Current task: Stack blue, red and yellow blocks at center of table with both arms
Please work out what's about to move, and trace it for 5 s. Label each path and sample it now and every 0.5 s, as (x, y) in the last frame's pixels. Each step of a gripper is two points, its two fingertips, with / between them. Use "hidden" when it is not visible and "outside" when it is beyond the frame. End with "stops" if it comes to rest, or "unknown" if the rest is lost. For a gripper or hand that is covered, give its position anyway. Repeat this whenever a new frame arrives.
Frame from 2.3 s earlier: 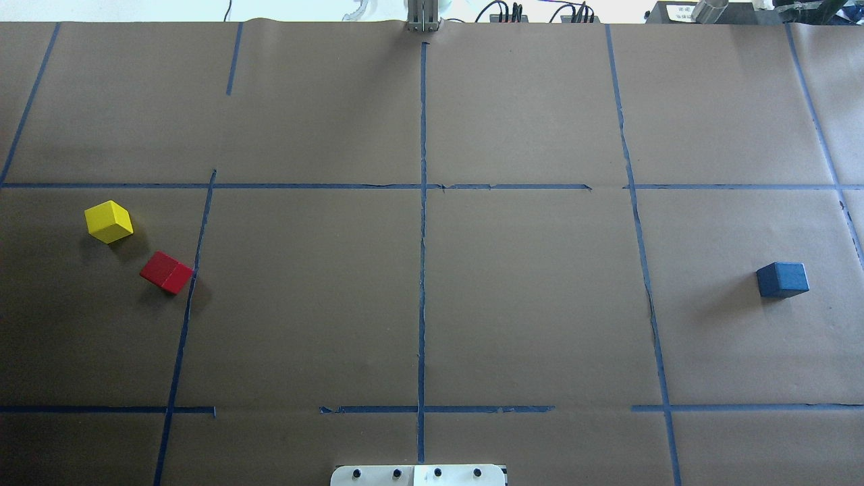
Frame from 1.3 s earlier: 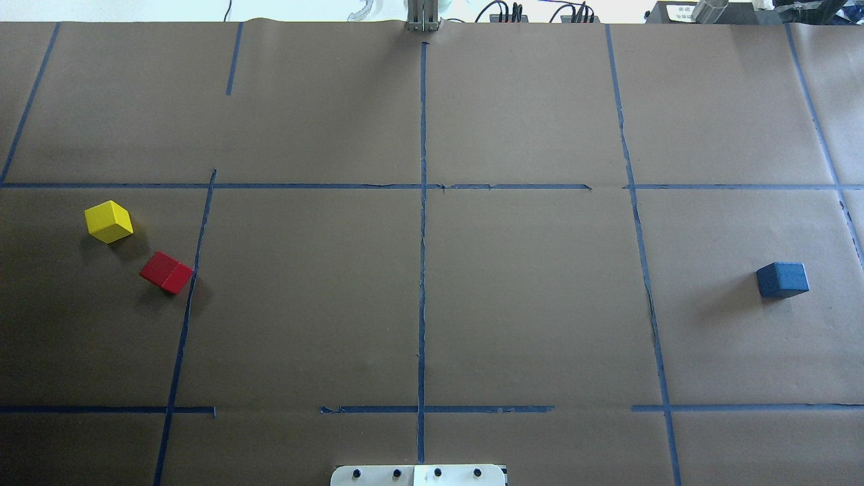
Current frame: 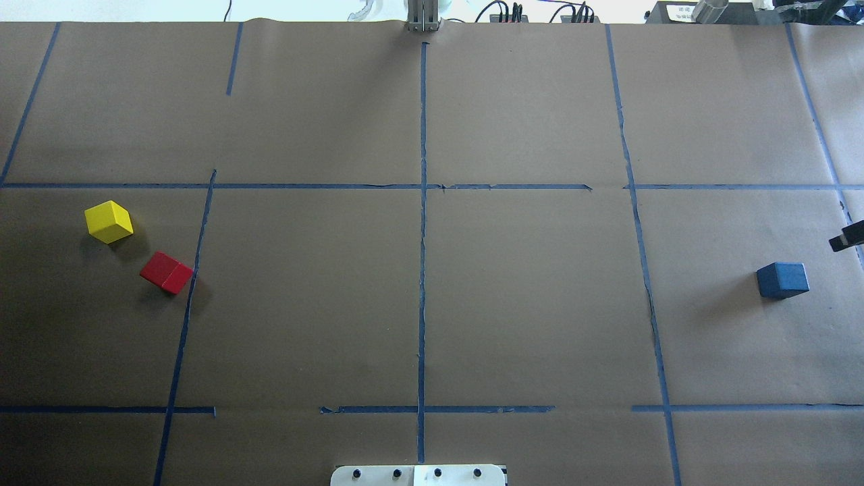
blue block: (782, 279) (782, 279) (782, 280) (785, 281) (739, 243) (627, 202) (500, 218) (425, 247) (412, 256) stops
robot's right gripper: (813, 247)/(856, 243) (778, 259)/(822, 255) (769, 273)/(813, 269) (771, 285)/(809, 282) (738, 263)/(764, 261) (608, 200)/(638, 200) (478, 218)/(509, 223) (402, 255)/(431, 261) (401, 261)/(429, 267) (406, 260)/(434, 266) (401, 253)/(439, 262)

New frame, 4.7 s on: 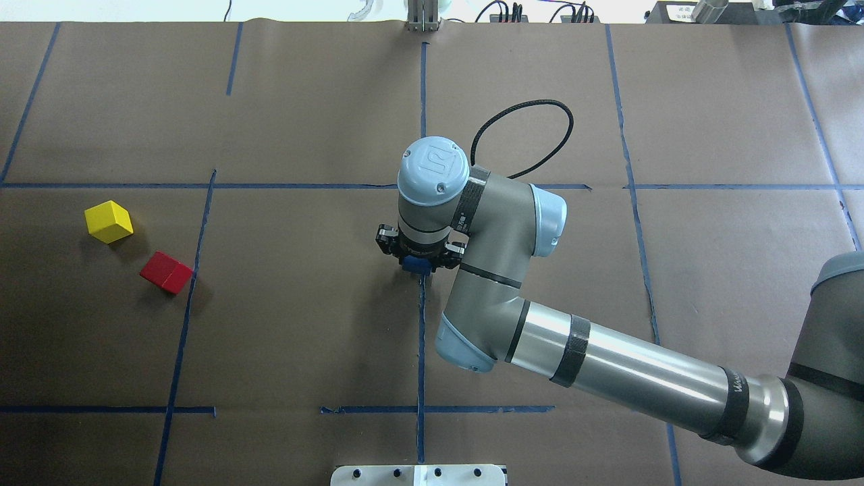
red block: (166, 273) (166, 273) (166, 273) (167, 272) (171, 272) (174, 271) (188, 265) (258, 234) (373, 244) (409, 247) (419, 247)
robot's left gripper: outside outside (31, 234)/(76, 249) (125, 247)/(165, 270) (138, 263)/(176, 289) (147, 265)/(182, 289) (181, 258)/(203, 273) (268, 231)/(295, 243) (363, 242)/(394, 249) (401, 251)/(432, 255) (403, 249)/(434, 252)
robot's right gripper: (407, 258)/(435, 265) (397, 248)/(443, 259) (437, 231)/(489, 244) (489, 224)/(543, 236) (497, 225)/(551, 237) (498, 224)/(552, 236) (502, 221)/(555, 234) (548, 213)/(602, 225) (593, 212)/(647, 220) stops

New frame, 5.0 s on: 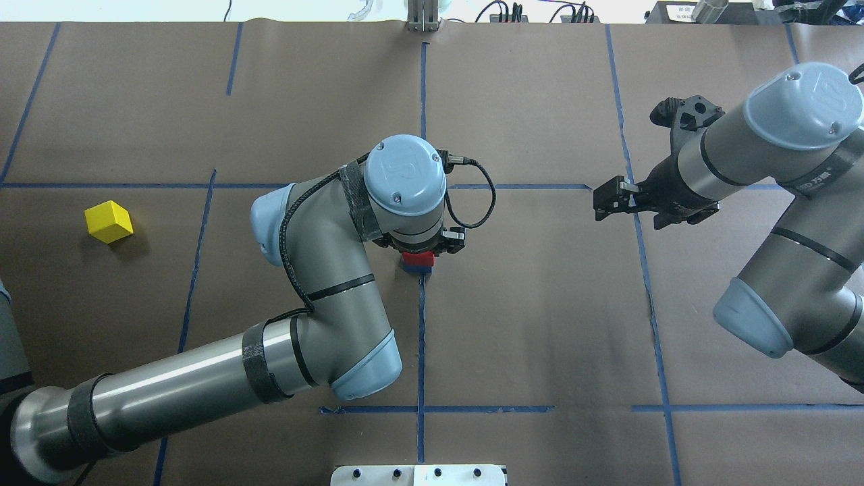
robot's left gripper: (403, 249)/(434, 252) (403, 244)/(433, 247) (402, 245)/(433, 247) (400, 244)/(436, 247) (385, 231)/(438, 235) (281, 194)/(338, 199) (122, 174)/(181, 178) (56, 197)/(114, 191) (50, 213)/(106, 200) (62, 214)/(113, 196) (71, 225)/(121, 208)

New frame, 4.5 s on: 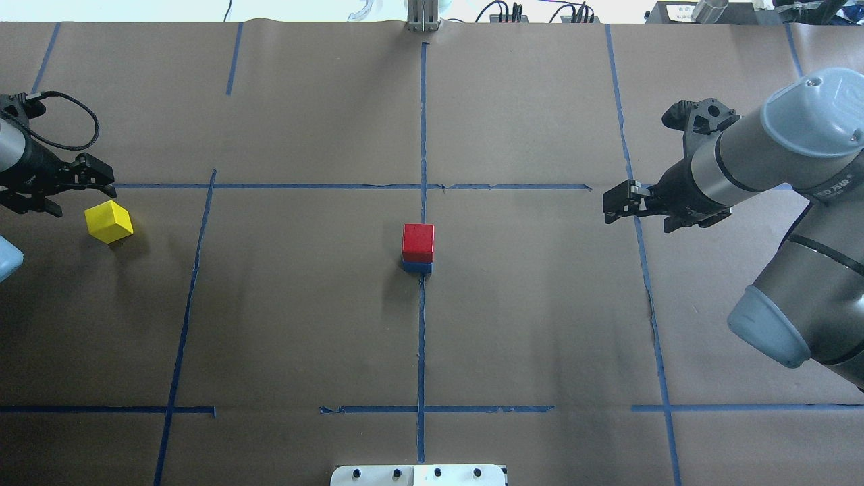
yellow block: (109, 221) (109, 221) (109, 221) (135, 222) (213, 223) (291, 224) (358, 225) (402, 229) (417, 232) stops
robot's left gripper: (62, 214)/(113, 196) (71, 225)/(121, 208) (82, 235)/(129, 220) (93, 233)/(130, 222) (139, 199)/(167, 190) (248, 205)/(277, 200) (354, 237)/(387, 237) (401, 236)/(434, 237) stops
robot's right gripper: (608, 218)/(662, 226) (608, 218)/(662, 226) (608, 218)/(662, 226) (608, 218)/(662, 226) (610, 219)/(664, 227) (643, 216)/(698, 222) (683, 213)/(738, 216) (693, 217)/(748, 218) stops

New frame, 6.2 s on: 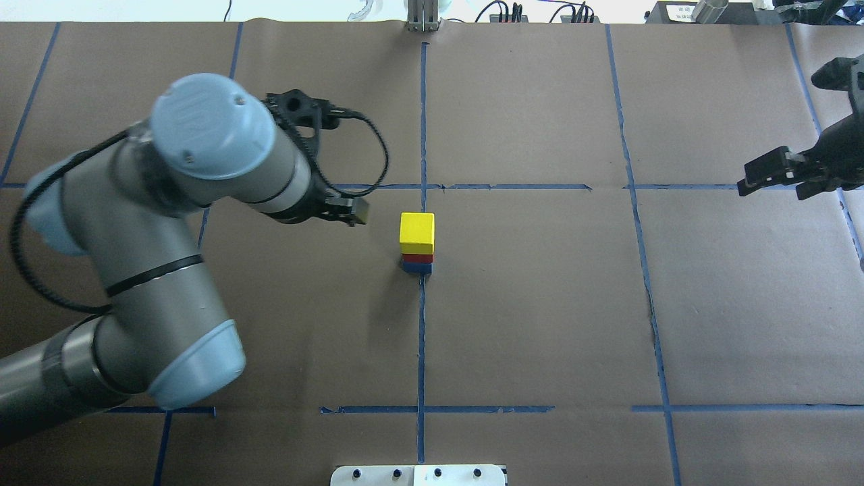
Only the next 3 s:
robot's left gripper: (279, 211)/(337, 221) (82, 187)/(139, 208) outside outside outside stops
robot's right gripper: (759, 188)/(814, 190) outside outside stops

